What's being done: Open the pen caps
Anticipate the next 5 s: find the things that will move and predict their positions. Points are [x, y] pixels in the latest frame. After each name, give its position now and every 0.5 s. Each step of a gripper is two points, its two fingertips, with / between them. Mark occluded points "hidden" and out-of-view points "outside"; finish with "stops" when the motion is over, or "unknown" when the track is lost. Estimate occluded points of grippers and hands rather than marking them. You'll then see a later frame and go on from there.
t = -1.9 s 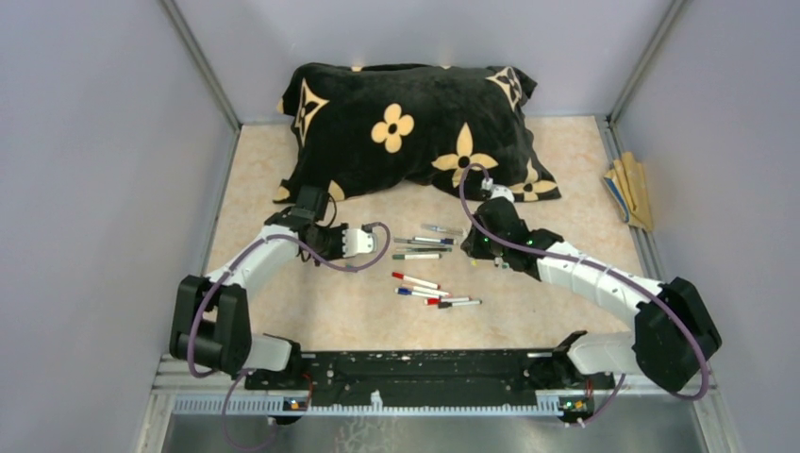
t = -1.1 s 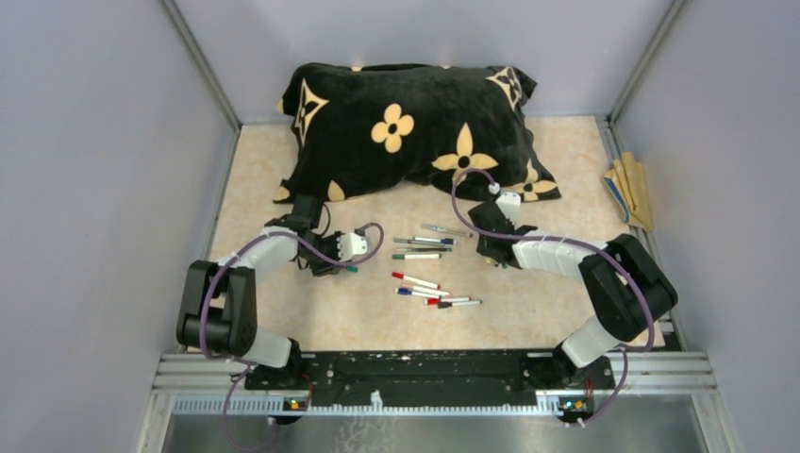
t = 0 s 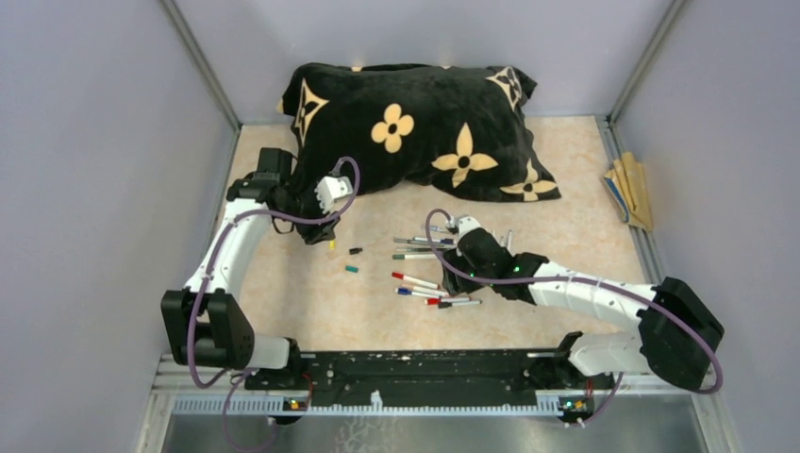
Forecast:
white marker with black tip: [461, 303] [461, 303] [461, 303] [461, 303] [458, 310] [454, 317] [435, 311] [399, 295] [391, 293] hidden hidden
black marker cap: [445, 305] [445, 305] [445, 305] [445, 305] [444, 305] [443, 305] [422, 294] [384, 279] hidden hidden hidden
robot's left gripper: [326, 216]/[334, 237] [326, 220]/[334, 242] [326, 222]/[334, 243] [326, 222]/[333, 244] [326, 223]/[333, 245] [326, 224]/[333, 245] [344, 253]/[345, 276] [377, 264]/[368, 291] [374, 276]/[367, 290] [374, 275]/[373, 278] [371, 269]/[370, 273]
robot's right gripper: [443, 284]/[460, 277] [458, 308]/[476, 303] [454, 300]/[471, 294] [457, 306]/[473, 300] [453, 317]/[461, 313] [451, 320]/[452, 320] [438, 317]/[438, 317] [391, 291]/[391, 291] [384, 290]/[384, 290] [377, 285]/[382, 284] [380, 282]/[380, 282]

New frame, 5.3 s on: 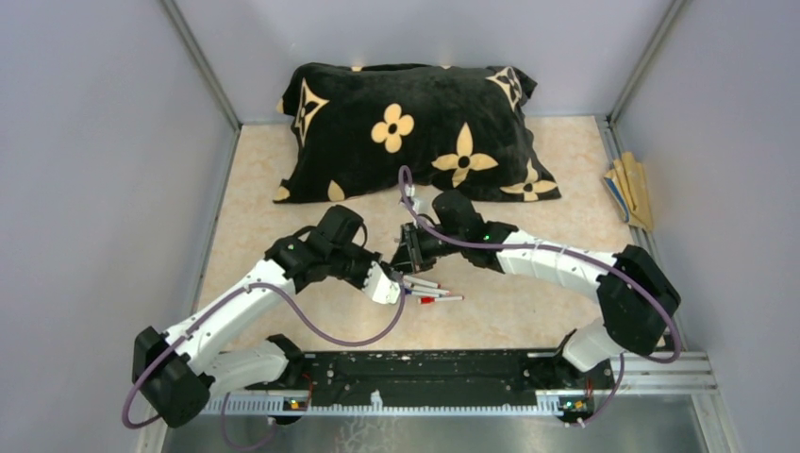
robot's left gripper: [376, 261]/[375, 265] [339, 237]/[339, 241] [337, 238]/[337, 241] [339, 234]/[340, 249] [343, 215]/[345, 247] [344, 211]/[349, 244] [325, 200]/[336, 231] [311, 218]/[324, 247] [313, 220]/[325, 249] [313, 222]/[325, 251] [320, 219]/[328, 250]
robot's right gripper: [387, 275]/[387, 275] [430, 279]/[431, 279] [471, 239]/[472, 239] [486, 242]/[487, 242] [489, 240]/[491, 241] [481, 237]/[493, 239] [430, 244]/[438, 240] [410, 272]/[416, 266] [413, 278]/[416, 274] [413, 278]/[415, 276] [418, 271]/[418, 271]

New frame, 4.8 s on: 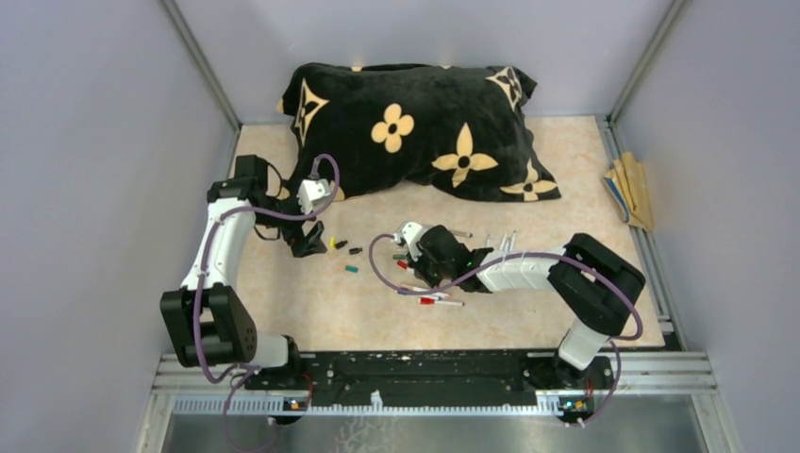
long white marker with red tip: [421, 273] [405, 265] [390, 266] [380, 268] [377, 264] [377, 260] [377, 257] [388, 260] [404, 265] [446, 263] [513, 257]
slim red marker cap: [402, 264] [386, 255] hidden hidden hidden hidden hidden hidden hidden hidden hidden
robot's left gripper: [316, 220]/[326, 249] [337, 225]/[338, 261] [361, 234]/[350, 272] [364, 246]/[356, 265] [360, 251]/[359, 254] [359, 250]/[358, 253] [360, 245]/[358, 253] [356, 245]/[355, 248] [346, 236]/[345, 240] [333, 239]/[333, 243] [330, 257]/[330, 261]
robot's right gripper: [416, 273]/[416, 273] [401, 263]/[401, 263] [382, 265]/[382, 265] [373, 265]/[373, 265] [368, 260]/[371, 258] [365, 260]/[368, 258] [367, 266]/[368, 266] [368, 267]/[369, 266] [391, 273]/[391, 272] [458, 242]/[459, 242] [527, 251]/[531, 253]

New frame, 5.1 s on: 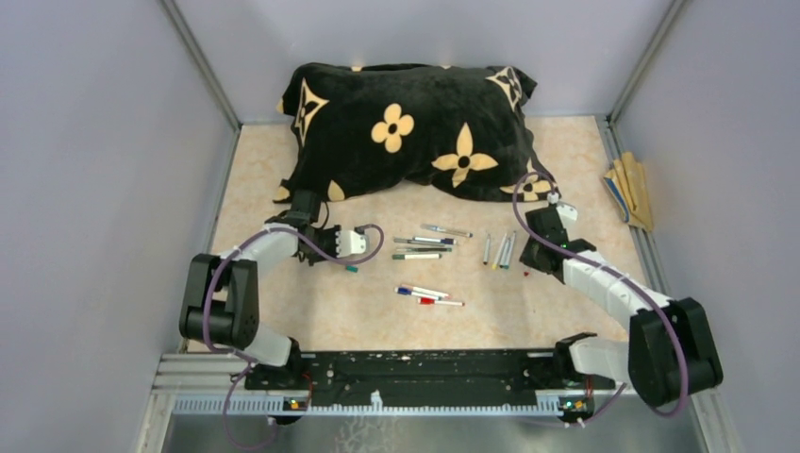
short white marker with red tip: [444, 303] [444, 303] [444, 303] [444, 303] hidden hidden hidden [392, 280] [388, 279] [379, 278] [383, 273]
wide red marker cap: [426, 300] [426, 300] [426, 300] [426, 300] hidden hidden hidden [376, 267] hidden hidden hidden
robot's left gripper: [331, 253]/[331, 257] [332, 243]/[334, 270] [334, 220]/[338, 253] [331, 207]/[339, 242] [330, 213]/[337, 247] [329, 212]/[337, 247] [331, 222]/[335, 258] [355, 238]/[347, 277] [371, 247]/[354, 277] [368, 254]/[362, 265] [365, 257]/[363, 259]
robot's right gripper: [527, 257]/[531, 259] [525, 256]/[529, 258] [497, 237]/[510, 239] [439, 292]/[451, 283] [437, 311]/[449, 301] [439, 314]/[440, 312] [437, 312]/[437, 312] [409, 285]/[409, 285] [382, 278]/[382, 278] [378, 278]/[378, 278] [377, 274]/[381, 271]

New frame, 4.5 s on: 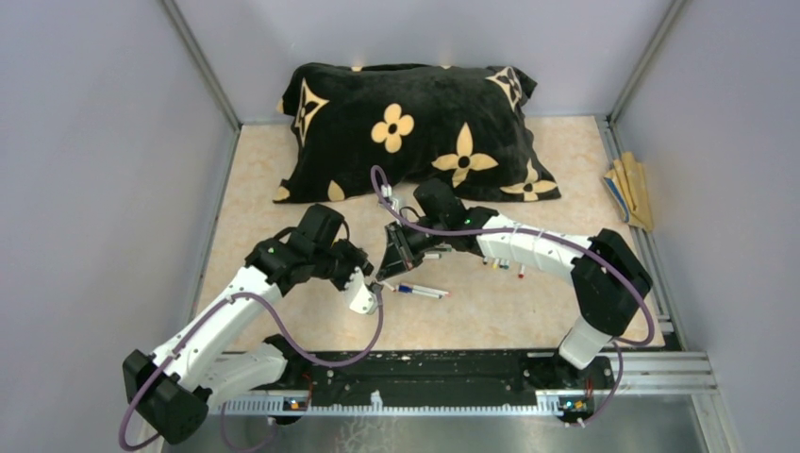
short white marker with red tip: [379, 278] [383, 272] [403, 265] [431, 257] [459, 248] [476, 247] [486, 249] [492, 249] hidden hidden [494, 250]
robot's left gripper: [367, 256]/[362, 264] [365, 256]/[363, 259] [365, 252]/[364, 255] [356, 229]/[355, 232] [334, 234]/[334, 237] [342, 249]/[342, 252] [343, 248]/[343, 261] [346, 220]/[350, 253] [338, 206]/[346, 240] [328, 206]/[339, 239] [327, 209]/[337, 242]
robot's right gripper: [378, 277]/[378, 277] [377, 273]/[381, 271] [378, 271]/[378, 271] [408, 267]/[408, 267] [448, 262]/[448, 262] [470, 241]/[470, 241] [476, 241]/[477, 241] [480, 243]/[485, 244] [473, 232]/[477, 233] [427, 279]/[431, 276] [425, 298]/[429, 295]

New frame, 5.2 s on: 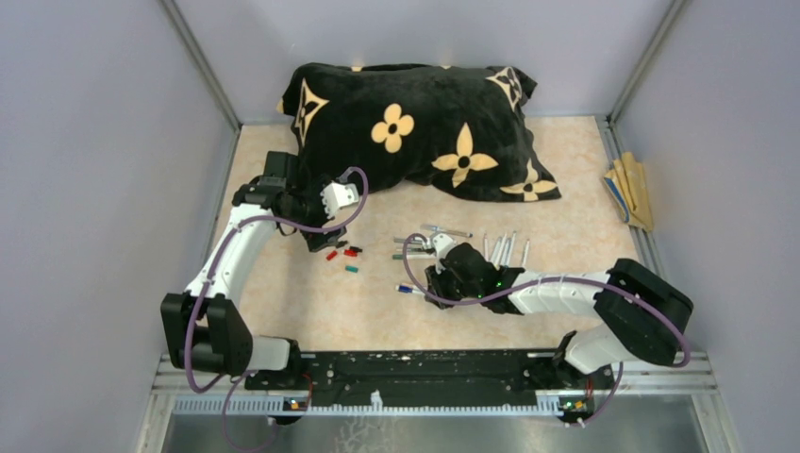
white marker with blue cap: [420, 293] [420, 290] [420, 290] [420, 289] [420, 290] [420, 292] [420, 295] [411, 291] [387, 272] stops
robot's left gripper: [327, 209]/[336, 242] [326, 209]/[336, 242] [326, 210]/[335, 244] [326, 213]/[335, 247] [325, 213]/[334, 247] [326, 214]/[334, 248] [330, 216]/[336, 252] [342, 237]/[340, 275] [373, 242]/[357, 277] [371, 250]/[363, 264] [366, 255]/[366, 256]
robot's right gripper: [425, 297]/[429, 294] [424, 298]/[428, 294] [412, 286]/[417, 282] [415, 290]/[420, 285] [415, 291]/[421, 286] [422, 297]/[427, 293] [424, 297]/[425, 296] [417, 293]/[417, 293] [390, 272]/[390, 272] [387, 272]/[387, 272] [381, 268]/[385, 266]

